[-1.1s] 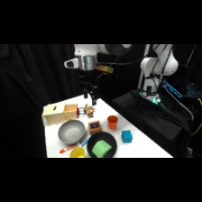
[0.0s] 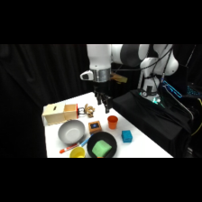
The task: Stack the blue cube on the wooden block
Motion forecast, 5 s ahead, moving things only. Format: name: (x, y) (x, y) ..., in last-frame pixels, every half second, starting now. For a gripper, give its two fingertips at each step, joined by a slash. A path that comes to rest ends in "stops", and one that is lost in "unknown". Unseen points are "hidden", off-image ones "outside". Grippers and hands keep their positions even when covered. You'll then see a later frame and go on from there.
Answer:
blue cube: (127, 136) (127, 136) (127, 136) (127, 136) (127, 136) (127, 136) (127, 136) (126, 136) (126, 136) (125, 132) (122, 126)
gripper: (99, 104)/(107, 112) (107, 110)/(115, 119) (113, 114)/(120, 124) (115, 118)/(122, 129) (121, 123)/(128, 134) (125, 126)/(132, 138) (125, 130)/(133, 141) (125, 134)/(130, 141) (124, 134)/(128, 140) (124, 131)/(128, 136) (122, 124)/(126, 130)

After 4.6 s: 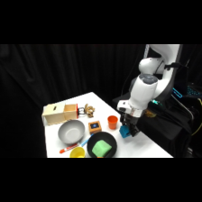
blue cube: (125, 131) (121, 124) (111, 114) (101, 108) (94, 106) (91, 109) (91, 114) (92, 118) (93, 122) (94, 123) (94, 123)
gripper: (124, 129)/(128, 135) (121, 123)/(125, 129) (109, 113)/(113, 118) (99, 106)/(101, 110) (93, 105)/(96, 109) (90, 108)/(92, 112) (91, 112)/(92, 116) (91, 116)/(93, 120) (92, 119)/(94, 123) (93, 121)/(95, 125) (92, 119)/(96, 127)

